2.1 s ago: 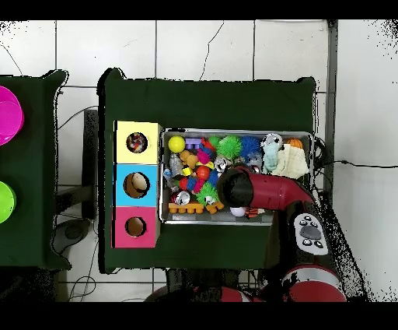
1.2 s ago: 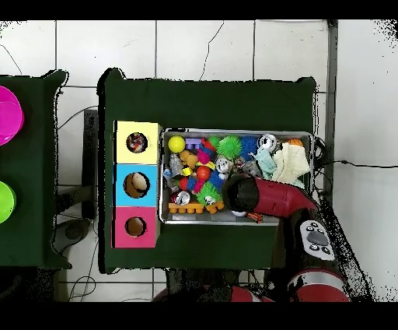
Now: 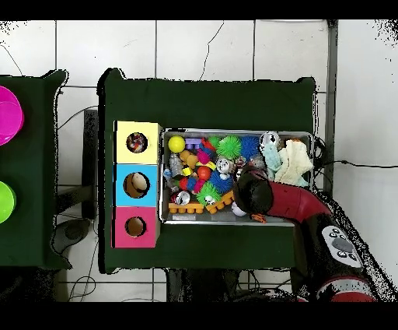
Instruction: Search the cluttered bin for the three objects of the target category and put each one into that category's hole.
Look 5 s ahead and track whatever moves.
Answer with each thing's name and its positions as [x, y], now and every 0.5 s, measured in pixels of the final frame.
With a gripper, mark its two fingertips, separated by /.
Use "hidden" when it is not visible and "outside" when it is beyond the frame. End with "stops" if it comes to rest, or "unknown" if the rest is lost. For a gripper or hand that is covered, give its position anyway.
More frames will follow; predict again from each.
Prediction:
green spiky ball: [229, 147] [229, 147] [229, 147] [229, 147] [229, 148] [230, 148] [230, 148] [233, 152] [237, 153] [242, 144] [223, 147]
multicolored patterned cloth: [240, 164] [237, 164] [236, 164] [235, 164] [235, 164] [234, 164] [234, 164] [235, 165] [235, 164] [235, 154] [221, 155]
crushed silver can: [225, 166] [221, 165] [218, 164] [216, 163] [216, 163] [216, 163] [217, 163] [218, 163] [220, 163] [224, 159] [225, 159]
gripper: [244, 167]/[256, 168] [236, 163]/[248, 164] [233, 161]/[245, 162] [232, 159]/[243, 160] [232, 158]/[243, 158] [238, 158]/[239, 158] [241, 160]/[241, 160] [245, 162]/[245, 162] [253, 162]/[254, 162] [250, 148]/[250, 148] [227, 151]/[227, 151]

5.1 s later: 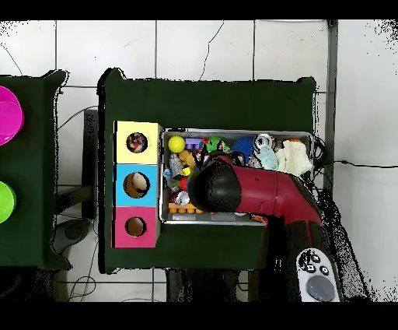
green spiky ball: [217, 149] [205, 153] [201, 159] [184, 163] [171, 162] [171, 158] [170, 153] [168, 146] [168, 136] [170, 121] [171, 119]
multicolored patterned cloth: [217, 156] [206, 162] [200, 167] [182, 170] [167, 170] [164, 167] [160, 160] [156, 151] [157, 141] [162, 126] [162, 125]
gripper: [223, 153]/[223, 153] [212, 159]/[212, 159] [202, 166]/[202, 166] [181, 165]/[181, 165] [165, 165]/[165, 165] [167, 159]/[167, 159] [159, 155]/[159, 155] [153, 146]/[153, 146] [159, 133]/[159, 133] [167, 120]/[167, 120] [167, 117]/[167, 117]

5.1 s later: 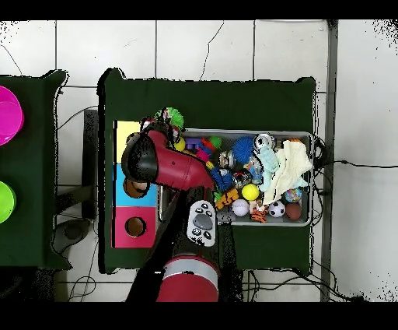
green spiky ball: [171, 119] [171, 121] [172, 126] [176, 133] [176, 141] [172, 151] [171, 159] [171, 166] [172, 157] [170, 152] [169, 148]
multicolored patterned cloth: [162, 125] [162, 127] [165, 136] [169, 147] [169, 156] [164, 163] [163, 167] [160, 170] [163, 166] [162, 161] [157, 157]
gripper: [167, 117]/[167, 117] [168, 120]/[168, 120] [177, 134]/[178, 134] [187, 145]/[187, 145] [183, 155]/[183, 155] [170, 160]/[170, 160] [171, 166]/[171, 166] [168, 170]/[168, 170] [174, 162]/[174, 162] [170, 157]/[170, 157] [162, 152]/[162, 152]

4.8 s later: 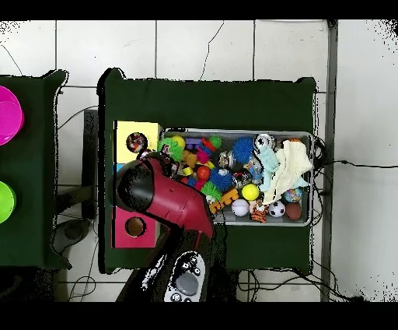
green spiky ball: [170, 150] [169, 145] [165, 141] [168, 136] [169, 126] [170, 128] [171, 137] [171, 142] [170, 145] [170, 147] [169, 149]
multicolored patterned cloth: [159, 159] [155, 155] [150, 147] [153, 141] [157, 132] [160, 135] [158, 146] [156, 151] [154, 152] [153, 153] [150, 153]
gripper: [164, 153]/[164, 153] [153, 146]/[153, 146] [151, 142]/[151, 142] [158, 131]/[158, 131] [164, 125]/[164, 126] [169, 131]/[169, 131] [169, 144]/[169, 144] [161, 150]/[161, 150] [162, 149]/[162, 149] [162, 149]/[162, 149] [158, 151]/[159, 151]

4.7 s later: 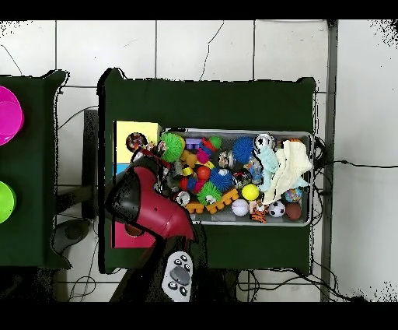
green spiky ball: [170, 147] [169, 151] [168, 153] [169, 152] [173, 152] [190, 153] [192, 150] stops
multicolored patterned cloth: [153, 153] [149, 154] [146, 156] [149, 155] [150, 155] [147, 154] [143, 153] stops
gripper: [162, 149]/[162, 149] [157, 152]/[157, 152] [152, 156]/[153, 156] [157, 154]/[158, 154] [155, 151]/[162, 156] [147, 149]/[159, 156] [144, 147]/[155, 154] [141, 137]/[153, 145] [138, 120]/[151, 128] [148, 114]/[160, 122] [146, 116]/[159, 124]

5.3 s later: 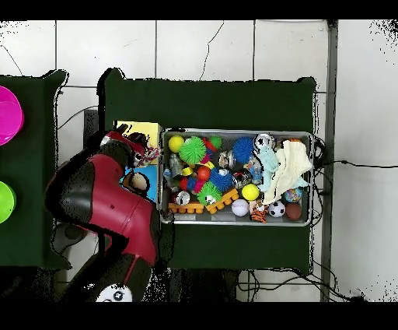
gripper: [130, 129]/[144, 136] [127, 135]/[141, 142] [155, 142]/[168, 149] [166, 153]/[178, 160] [159, 159]/[171, 166] [155, 168]/[167, 175] [157, 176]/[169, 182] [151, 179]/[163, 185] [142, 186]/[154, 191] [145, 190]/[157, 195] [145, 188]/[157, 193]

